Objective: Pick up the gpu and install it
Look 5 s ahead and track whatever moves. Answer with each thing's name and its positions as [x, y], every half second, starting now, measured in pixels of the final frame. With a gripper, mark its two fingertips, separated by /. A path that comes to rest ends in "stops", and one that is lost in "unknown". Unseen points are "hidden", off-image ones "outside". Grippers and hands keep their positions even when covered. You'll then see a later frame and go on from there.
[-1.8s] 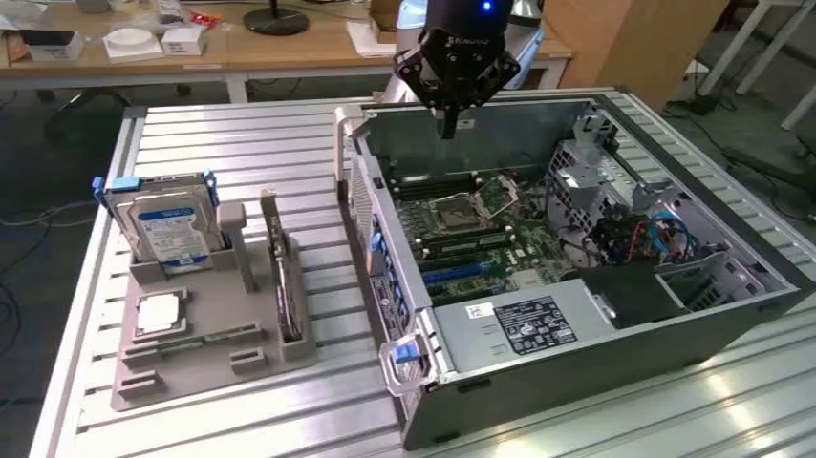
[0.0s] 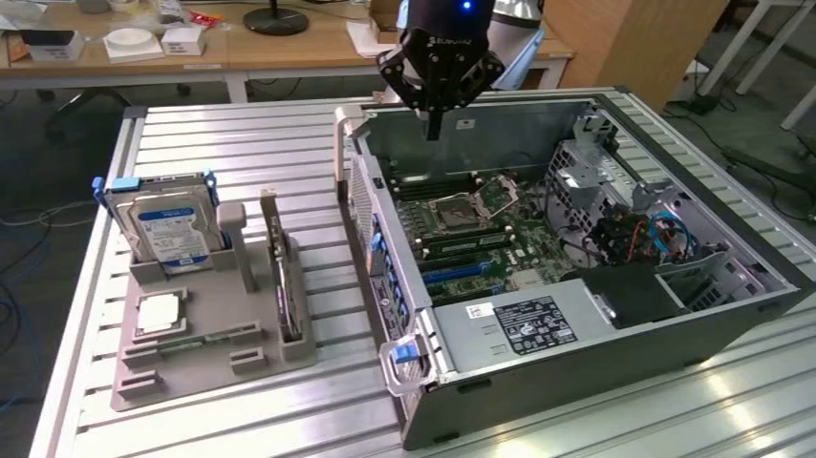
gripper: [430, 137]/[430, 137] [423, 138]/[423, 138] [414, 139]/[414, 139] [409, 139]/[409, 139] [404, 140]/[404, 140] [399, 140]/[399, 140] [394, 141]/[394, 141] [389, 141]/[389, 141] [384, 142]/[384, 142] [379, 142]/[378, 142] [373, 143]/[373, 143]

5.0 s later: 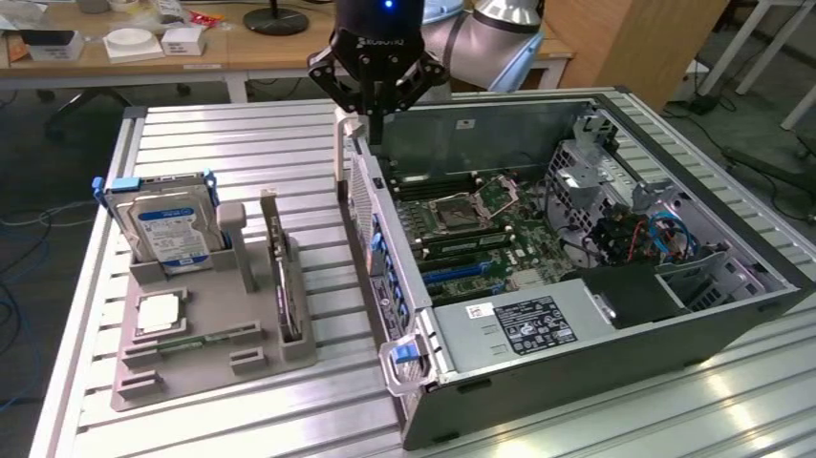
gripper: [373, 143]/[373, 143] [367, 143]/[367, 143] [362, 144]/[362, 144] [357, 144]/[357, 144] [351, 145]/[351, 145] [346, 145]/[346, 145] [340, 146]/[340, 146] [333, 146]/[333, 146] [327, 147]/[327, 147] [319, 148]/[319, 148] [311, 149]/[310, 149]

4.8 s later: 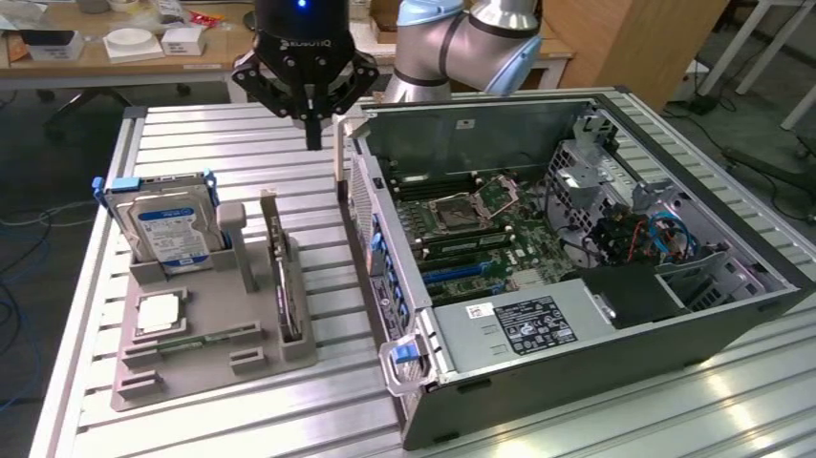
gripper: [314, 148]/[314, 148] [306, 149]/[306, 149] [299, 150]/[298, 150] [291, 151]/[291, 151] [284, 152]/[284, 152] [277, 153]/[277, 153] [271, 153]/[271, 153] [271, 153]/[271, 153] [272, 153]/[269, 154] [284, 152]/[257, 154] [290, 152]/[250, 155]

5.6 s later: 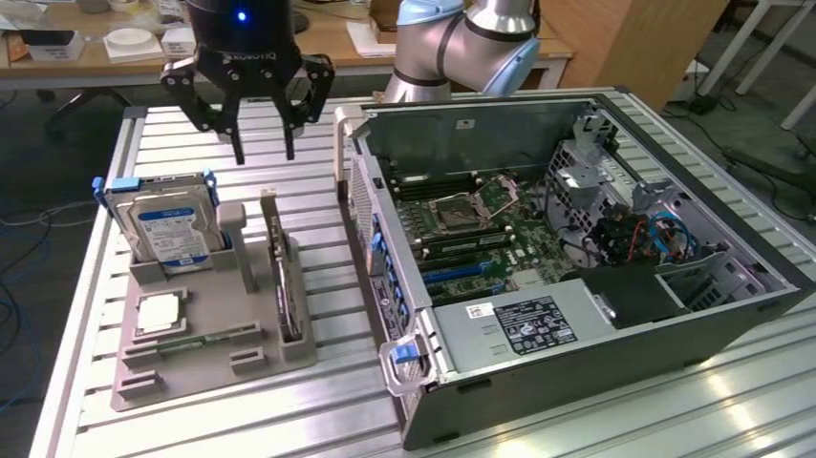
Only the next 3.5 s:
gripper: [288, 158]/[244, 162] [290, 172]/[245, 177] [291, 179]/[246, 184] [292, 186]/[248, 191] [293, 193]/[249, 199] [294, 201]/[250, 207] [295, 208]/[251, 214] [296, 216]/[252, 222]

